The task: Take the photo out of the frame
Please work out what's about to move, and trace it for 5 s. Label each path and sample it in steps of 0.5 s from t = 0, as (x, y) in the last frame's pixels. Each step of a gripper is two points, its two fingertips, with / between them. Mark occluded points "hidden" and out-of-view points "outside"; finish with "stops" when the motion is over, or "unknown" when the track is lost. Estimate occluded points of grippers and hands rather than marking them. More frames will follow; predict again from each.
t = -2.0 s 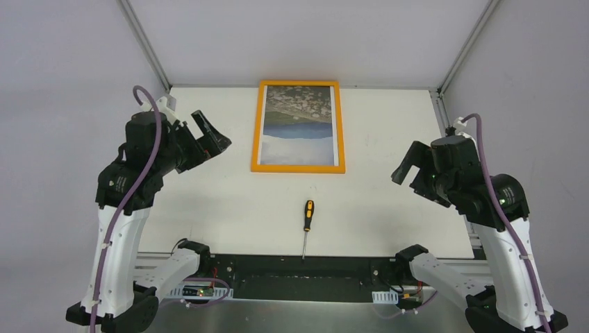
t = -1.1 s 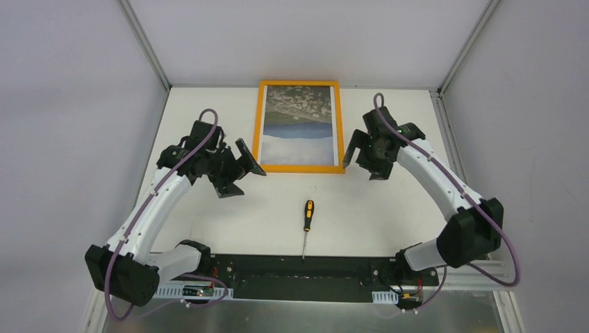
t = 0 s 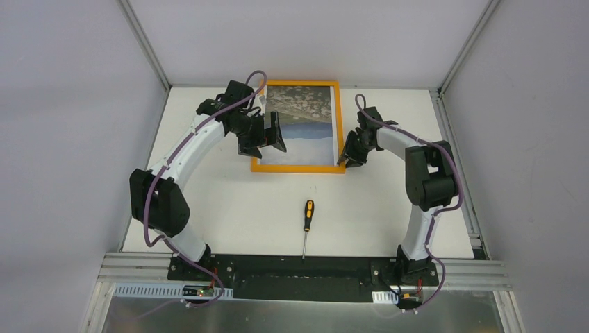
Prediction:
orange wooden picture frame: (298, 126) (298, 124) (298, 123) (299, 123) (300, 122) (300, 122) (273, 116) (245, 116) (219, 126) (201, 126) (203, 129)
robot's left gripper: (262, 155)/(286, 149) (265, 155)/(290, 152) (293, 159)/(312, 181) (306, 156)/(316, 182) (316, 154)/(319, 167) (314, 158)/(315, 163) (291, 142)/(297, 146) (242, 144)/(249, 144) (206, 164)/(211, 162) (187, 164)/(191, 159) (194, 171)/(196, 166)
robot's right gripper: (339, 162)/(345, 165) (338, 160)/(343, 163) (335, 158)/(340, 161) (334, 160)/(338, 163) (334, 161)/(338, 164) (331, 139)/(353, 155) (364, 131)/(388, 147) (359, 159)/(382, 176) (354, 168)/(377, 184) (354, 175)/(377, 190) (351, 177)/(375, 191)

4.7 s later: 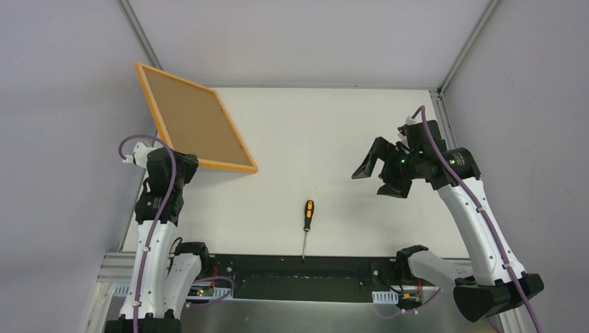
orange wooden picture frame: (196, 121) (209, 137) (223, 152) (231, 161) stops
black and yellow screwdriver: (307, 226) (307, 226) (307, 226) (307, 226) (307, 226) (307, 226) (306, 209) (302, 187) (295, 169) (292, 173) (302, 190)
robot's left gripper: (188, 165)/(191, 160) (200, 180)/(201, 174) (213, 199)/(212, 192) (210, 231)/(216, 204) (244, 186)/(266, 174) (304, 197)/(324, 198) (310, 205)/(312, 206) (296, 135)/(302, 134) (280, 145)/(283, 142) (269, 156)/(276, 147) (271, 190)/(288, 177)
robot's right gripper: (354, 177)/(378, 191) (350, 176)/(373, 189) (347, 176)/(371, 190) (345, 180)/(368, 193) (344, 192)/(368, 204) (351, 202)/(376, 216) (357, 210)/(382, 225) (342, 205)/(364, 218) (301, 187)/(315, 192) (294, 192)/(294, 191) (317, 214)/(318, 214)

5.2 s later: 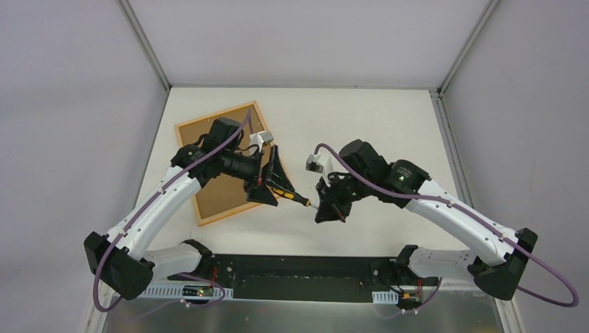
black and yellow screwdriver: (303, 201) (303, 204) (305, 207) (270, 190) (236, 179) (244, 164) (254, 153) (256, 152) (256, 151) (257, 154) (259, 161)
robot's left gripper: (279, 201)/(295, 189) (297, 207)/(306, 200) (299, 208)/(302, 205) (267, 194)/(274, 191) (240, 181)/(247, 177) (246, 166)/(253, 162) (255, 157)/(261, 153) (257, 157)/(263, 153) (258, 157)/(264, 154) (260, 160)/(266, 157) (261, 168)/(268, 165)
robot's right gripper: (316, 219)/(317, 219) (316, 222)/(317, 221) (318, 225)/(319, 222) (333, 181)/(360, 174) (317, 192)/(340, 196) (287, 179)/(300, 181) (287, 188)/(292, 188) stops

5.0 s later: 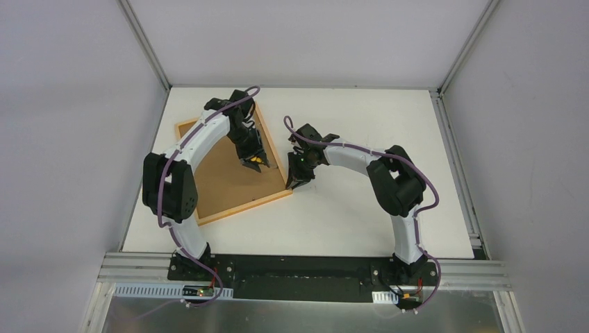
orange wooden picture frame: (231, 161) (231, 161) (243, 160) stops
black and yellow screwdriver: (259, 162) (247, 154) (231, 161) (218, 166) (205, 169) (207, 172) (208, 177) (214, 180) (220, 177) (235, 176) (243, 179)
robot's left gripper: (261, 169)/(268, 166) (250, 162)/(258, 159) (234, 166)/(242, 163) (222, 175)/(230, 172) (202, 179)/(211, 177) (204, 181)/(212, 179) (205, 187)/(213, 185) (215, 191)/(223, 188) (212, 184)/(220, 181) (245, 186)/(252, 183) (248, 190)/(255, 187)
robot's right gripper: (288, 188)/(291, 188) (289, 187)/(291, 187) (306, 173)/(317, 171) (289, 167)/(314, 170) (286, 181)/(310, 184) (285, 185)/(305, 189) (285, 184)/(302, 188) (285, 186)/(301, 189) (278, 186)/(299, 189) (286, 180)/(306, 184) (301, 174)/(316, 180)

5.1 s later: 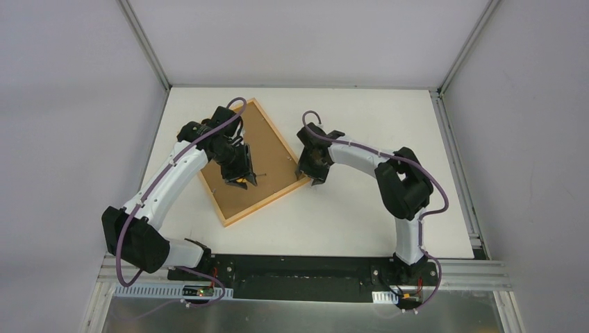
orange wooden picture frame: (243, 160) (252, 164) (258, 170) stops
black and yellow screwdriver: (245, 179) (248, 176) (262, 177) (281, 174) (292, 169) (294, 170) (292, 174) (289, 175) (284, 191) (284, 198) (295, 183)
robot's left gripper: (248, 185)/(256, 183) (250, 180)/(258, 178) (266, 187)/(272, 184) (290, 180)/(296, 176) (298, 173)/(304, 169) (299, 178)/(305, 175) (296, 186)/(303, 184) (295, 185)/(302, 181) (287, 204)/(294, 200) (285, 207)/(291, 203) (255, 176)/(279, 162)
robot's right gripper: (300, 177)/(313, 183) (316, 167)/(323, 167) (319, 143)/(324, 139) (319, 159)/(331, 160) (318, 160)/(325, 161) (317, 159)/(324, 160) (316, 159)/(323, 160) (316, 170)/(333, 167) (294, 194)/(304, 181) (291, 207)/(292, 205) (293, 197)/(293, 197)

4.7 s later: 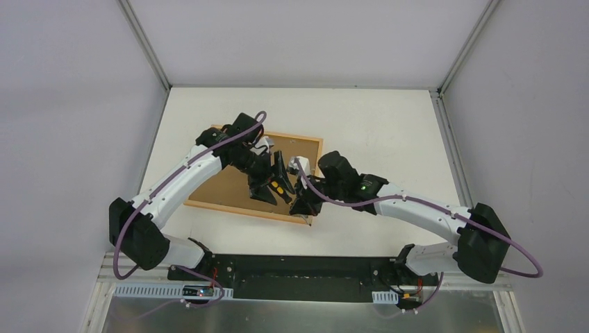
black and yellow screwdriver: (289, 199) (301, 168) (303, 149) (295, 152) (286, 151) (283, 151) (292, 155) (314, 138) (318, 133) stops
robot's left gripper: (278, 201)/(294, 191) (264, 174)/(284, 162) (290, 183)/(304, 180) (298, 181)/(299, 181) (283, 180)/(284, 180) (277, 177)/(278, 177) (271, 180)/(285, 183) (238, 198)/(252, 186) (238, 212)/(247, 191) (242, 212)/(245, 202) (243, 213)/(244, 210)
robot's right gripper: (290, 211)/(290, 210) (298, 181)/(298, 181) (292, 157)/(292, 157) (287, 163)/(290, 166) (304, 127)/(320, 147) (282, 130)/(302, 144) (287, 144)/(292, 147) (317, 123)/(322, 124) (311, 123)/(315, 123) stops

